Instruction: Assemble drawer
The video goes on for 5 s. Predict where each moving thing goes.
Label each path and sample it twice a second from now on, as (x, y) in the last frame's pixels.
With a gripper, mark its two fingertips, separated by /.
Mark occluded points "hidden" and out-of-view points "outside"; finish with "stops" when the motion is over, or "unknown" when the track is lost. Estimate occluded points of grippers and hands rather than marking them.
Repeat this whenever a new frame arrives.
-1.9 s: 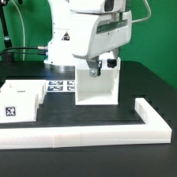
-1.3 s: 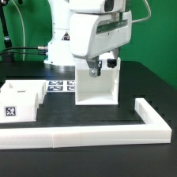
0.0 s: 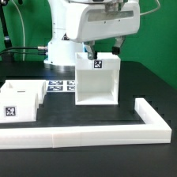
white drawer housing box: (97, 79) (97, 79) (97, 79) (97, 79) (97, 79) (97, 79) (97, 79) (96, 83) (100, 93) stops
gripper: (95, 58)/(114, 54) (95, 51)/(119, 49) (99, 51)/(124, 50) (102, 54)/(127, 54) (104, 60)/(128, 60) (111, 60)/(120, 60) (115, 60)/(117, 60) (115, 63)/(116, 63) (122, 71)/(124, 71) (121, 74)/(123, 74) (124, 74)/(126, 74)

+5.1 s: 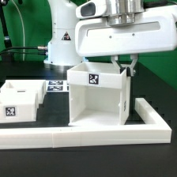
white drawer housing box: (99, 94) (108, 93) (115, 92) (120, 92) (125, 94) (129, 97) stops
gripper: (125, 75)/(126, 75) (131, 76)/(133, 76) (131, 78)/(133, 78) (131, 78)/(132, 78) (133, 81)/(133, 81) (137, 85)/(138, 85) (138, 86)/(139, 86) (134, 84)/(145, 88) (124, 62)/(141, 61) (118, 62)/(140, 60) (81, 60)/(112, 54)

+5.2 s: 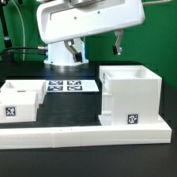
white drawer with knob: (14, 106) (14, 106) (14, 106) (14, 106) (14, 106) (14, 106) (14, 106) (15, 106) (15, 106) (16, 106) (19, 105)
gripper: (81, 60)/(113, 54) (61, 63)/(92, 59) (32, 71)/(62, 70) (28, 74)/(58, 73) (20, 88)/(49, 87) (20, 91)/(49, 90) (21, 104)/(48, 103) (22, 106)/(49, 105) (27, 106)/(49, 105) (37, 106)/(40, 106) (38, 106)/(39, 106)

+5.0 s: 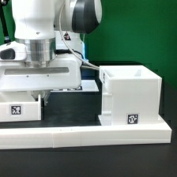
white drawer with knob: (19, 105) (21, 103) (25, 98) (36, 101) (47, 104) (51, 106) (54, 108) (64, 109) (70, 111) (77, 113) (82, 115)
gripper: (38, 106)/(39, 106) (41, 99)/(43, 98) (42, 96)/(44, 96) (45, 100)/(46, 100) (43, 102)/(44, 101) (44, 102)/(44, 101) (49, 105)/(49, 104) (57, 106)/(57, 105) (65, 109)/(65, 109) (69, 110)/(69, 109) (67, 110)/(67, 109)

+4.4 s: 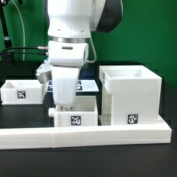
white drawer with knob: (76, 112) (81, 114) (87, 116) (88, 116) (87, 116) (87, 116) (87, 116) (88, 116) (91, 116) (93, 116) (90, 116)
gripper: (66, 110)/(66, 109) (67, 110)/(67, 109) (75, 113)/(75, 112) (75, 114)/(75, 113) (74, 114)/(74, 113) (74, 114)/(74, 113) (74, 114)/(74, 113) (76, 113)/(75, 112) (77, 114)/(76, 113) (79, 114)/(79, 113) (78, 114)/(78, 113)

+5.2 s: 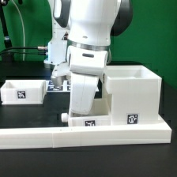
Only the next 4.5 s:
white drawer with knob: (89, 116) (89, 116) (89, 116) (89, 116) (89, 116) (89, 116) (96, 116) (108, 115) (118, 115) (121, 115)
gripper: (78, 115)/(78, 112) (77, 108)/(78, 96) (47, 85)/(47, 73) (44, 97)/(44, 84) (39, 106)/(40, 92) (46, 113)/(46, 98) (61, 117)/(62, 101) (75, 116)/(77, 100) (86, 116)/(89, 99) (89, 115)/(92, 98)

